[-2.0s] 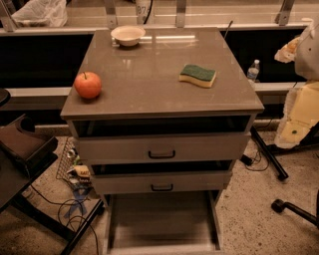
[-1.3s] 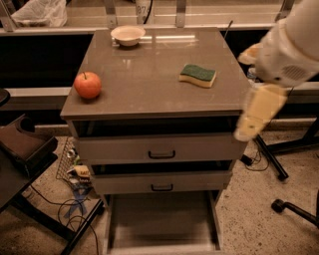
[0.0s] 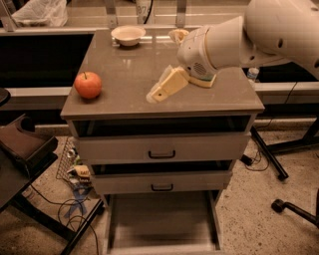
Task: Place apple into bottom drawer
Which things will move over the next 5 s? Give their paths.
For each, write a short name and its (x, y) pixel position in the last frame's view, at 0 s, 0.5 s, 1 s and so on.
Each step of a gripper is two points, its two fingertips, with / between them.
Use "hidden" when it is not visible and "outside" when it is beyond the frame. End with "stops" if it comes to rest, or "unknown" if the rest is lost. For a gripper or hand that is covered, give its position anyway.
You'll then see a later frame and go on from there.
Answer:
red apple: (88, 85) (88, 85) (88, 85) (88, 85) (88, 85) (88, 85) (87, 84) (84, 84) (83, 85) (88, 80) (94, 75)
robot gripper: (150, 99)/(170, 34) (135, 97)/(156, 37) (120, 95)/(141, 39) (105, 94)/(127, 44) (92, 97)/(112, 51) (80, 101)/(98, 58) (74, 98)/(84, 71) (73, 95)/(80, 74) (72, 95)/(79, 74) (76, 91)/(86, 68) (79, 87)/(93, 62)

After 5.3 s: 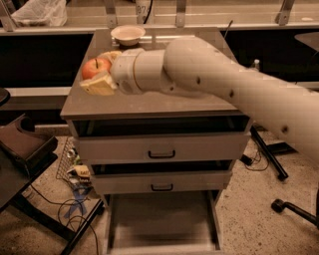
red apple: (97, 72) (122, 100) (148, 127) (164, 146) (168, 155) (175, 169) (185, 186) (188, 205) (189, 212) (182, 214) (172, 217)
robot gripper: (82, 85)/(98, 58) (107, 112)/(123, 86) (133, 138)/(149, 114) (150, 156)/(166, 132) (154, 165)/(170, 142) (163, 179)/(176, 156) (174, 198)/(183, 173) (179, 217)/(185, 192) (180, 223)/(186, 199) (174, 225)/(179, 202) (166, 227)/(169, 205)

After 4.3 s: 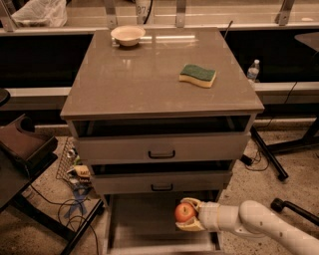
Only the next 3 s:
red apple: (185, 213) (176, 216) (167, 220) (159, 224) (154, 226) (152, 227) (151, 229)
robot gripper: (177, 224)/(182, 201) (169, 226)/(172, 204) (161, 230)/(163, 208) (153, 234)/(155, 213) (148, 236)/(150, 215) (146, 237)/(148, 217) (145, 239)/(147, 218)

